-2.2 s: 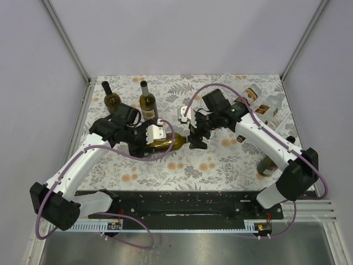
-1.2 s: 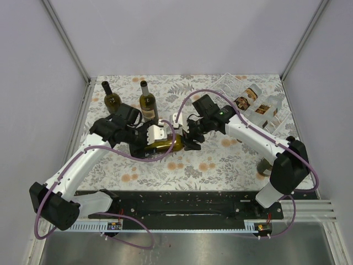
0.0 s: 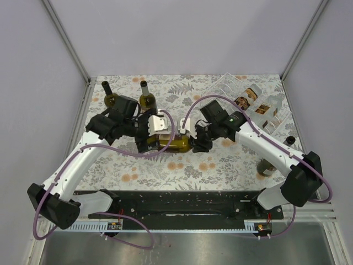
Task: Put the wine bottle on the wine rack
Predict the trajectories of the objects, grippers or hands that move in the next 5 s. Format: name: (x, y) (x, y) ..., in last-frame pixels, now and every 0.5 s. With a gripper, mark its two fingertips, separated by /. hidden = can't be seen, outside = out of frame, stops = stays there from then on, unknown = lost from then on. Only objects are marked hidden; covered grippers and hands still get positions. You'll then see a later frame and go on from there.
green wine bottle with brown and white label: (172, 144) (177, 147) (182, 134) (188, 120) (194, 107) (190, 114) (189, 121) (190, 125) (190, 127) (182, 119) (175, 94)
robot's left gripper: (155, 127)/(158, 148) (149, 112)/(156, 133) (146, 106)/(157, 126) (146, 100)/(159, 118) (147, 94)/(162, 109) (155, 95)/(165, 117) (165, 104)/(165, 128) (174, 112)/(169, 134) (173, 112)/(169, 130) (164, 122)/(163, 139) (155, 98)/(164, 113)
robot's right gripper: (193, 152)/(193, 145) (200, 156)/(201, 150) (203, 153)/(205, 146) (212, 148)/(215, 141) (212, 130)/(216, 124) (207, 131)/(210, 125) (206, 140)/(208, 134) (206, 144)/(208, 139) (206, 144)/(208, 139) (201, 133)/(208, 115) (202, 107)/(215, 87)

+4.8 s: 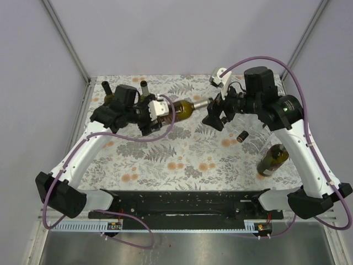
green wine bottle with brown and white label: (175, 112) (174, 77) (182, 75) (186, 80) (190, 85) (191, 87) (197, 96) (198, 117) (198, 132) (199, 137) (201, 141)
robot's left gripper: (156, 112)/(161, 129) (162, 93)/(172, 106) (177, 95)/(182, 107) (187, 103)/(191, 114) (193, 108)/(196, 119) (193, 109)/(196, 120) (182, 104)/(186, 122) (167, 82)/(171, 112) (178, 97)/(171, 121) (186, 102)/(175, 122) (183, 112)/(173, 126)
robot's right gripper: (202, 121)/(213, 102) (193, 101)/(204, 83) (177, 103)/(182, 88) (175, 102)/(178, 89) (175, 102)/(176, 91) (177, 103)/(178, 92) (183, 110)/(186, 99) (191, 132)/(196, 119) (189, 147)/(192, 134) (189, 151)/(192, 139) (190, 153)/(192, 142)

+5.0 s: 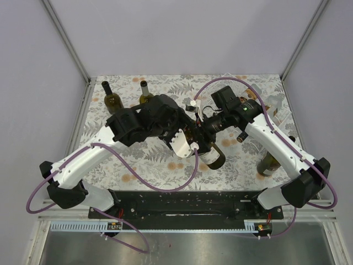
green wine bottle with brown and white label: (201, 141) (201, 145) (203, 148) (206, 149) (208, 149) (204, 153) (193, 161) (188, 158) (189, 132) (193, 125) (193, 123)
robot's left gripper: (183, 112)/(173, 126) (184, 120)/(177, 131) (185, 123)/(178, 131) (184, 125)/(179, 132) (183, 126)/(179, 132) (183, 129)/(179, 135) (172, 148)/(167, 154) (166, 143)/(163, 150) (164, 136)/(166, 142) (172, 133)/(176, 137) (173, 133)/(176, 138)
robot's right gripper: (190, 153)/(192, 142) (190, 156)/(192, 146) (192, 159)/(194, 150) (196, 160)/(197, 151) (198, 160)/(198, 150) (199, 161)/(199, 150) (195, 152)/(192, 138) (197, 143)/(201, 127) (202, 110)/(215, 97) (207, 106)/(222, 93) (233, 94)/(253, 86)

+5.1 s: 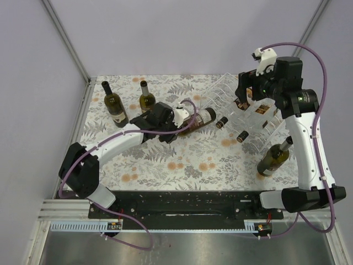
green wine bottle with brown and white label: (193, 123) (193, 123) (195, 124) (197, 123) (200, 121) (202, 120) (208, 118) (211, 116) (215, 113) (218, 110) (218, 110)
robot's left gripper: (172, 134)/(176, 138) (171, 134)/(175, 138) (175, 136)/(179, 140) (179, 135)/(183, 139) (181, 134)/(185, 137) (184, 133)/(188, 136) (189, 132)/(193, 136) (194, 129)/(198, 132) (199, 126)/(203, 129) (204, 124)/(208, 126) (204, 116)/(215, 122)
robot's right gripper: (236, 92)/(256, 86) (255, 89)/(275, 87) (252, 88)/(271, 87) (250, 89)/(269, 88) (249, 92)/(267, 91) (248, 93)/(266, 92) (248, 95)/(266, 94) (247, 96)/(266, 95) (247, 96)/(265, 95) (246, 99)/(263, 97) (245, 100)/(263, 99)

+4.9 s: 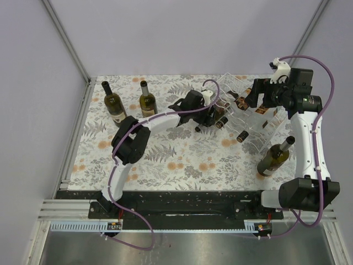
robot's left gripper: (204, 118)/(214, 123) (203, 115)/(215, 122) (192, 115)/(205, 123) (171, 109)/(179, 127) (147, 88)/(152, 110) (132, 73)/(148, 87) (136, 76)/(151, 84) (141, 84)/(152, 89) (145, 88)/(150, 91) stops
robot's right gripper: (245, 100)/(263, 99) (246, 100)/(264, 99) (245, 102)/(263, 100) (242, 103)/(260, 100) (237, 103)/(252, 98) (235, 105)/(249, 99) (235, 105)/(248, 99) (235, 106)/(248, 100) (235, 106)/(248, 100) (236, 105)/(250, 99) (235, 104)/(250, 96)

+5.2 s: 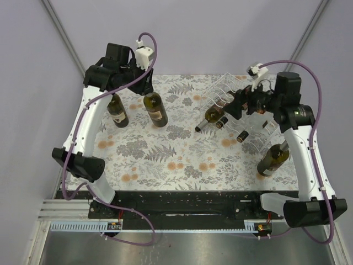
green wine bottle with tan label: (154, 106) (158, 113) (161, 117) (162, 118) (163, 118) (164, 118) (164, 119) (167, 122) (168, 127) (168, 132) (174, 132)
robot's left gripper: (148, 87)/(153, 90) (154, 88)/(159, 92) (156, 91)/(160, 95) (159, 89)/(163, 93) (161, 87)/(166, 91) (163, 86)/(168, 90) (164, 86)/(168, 90) (160, 90)/(165, 94) (154, 85)/(164, 97) (148, 99)/(157, 114) (141, 114)/(141, 138)
robot's right gripper: (223, 108)/(237, 97) (187, 124)/(196, 109) (172, 134)/(175, 118) (166, 138)/(167, 123) (163, 139)/(164, 125) (162, 140)/(163, 126) (162, 141)/(162, 127) (166, 142)/(166, 128) (173, 146)/(174, 133) (178, 144)/(180, 131) (183, 145)/(185, 133)

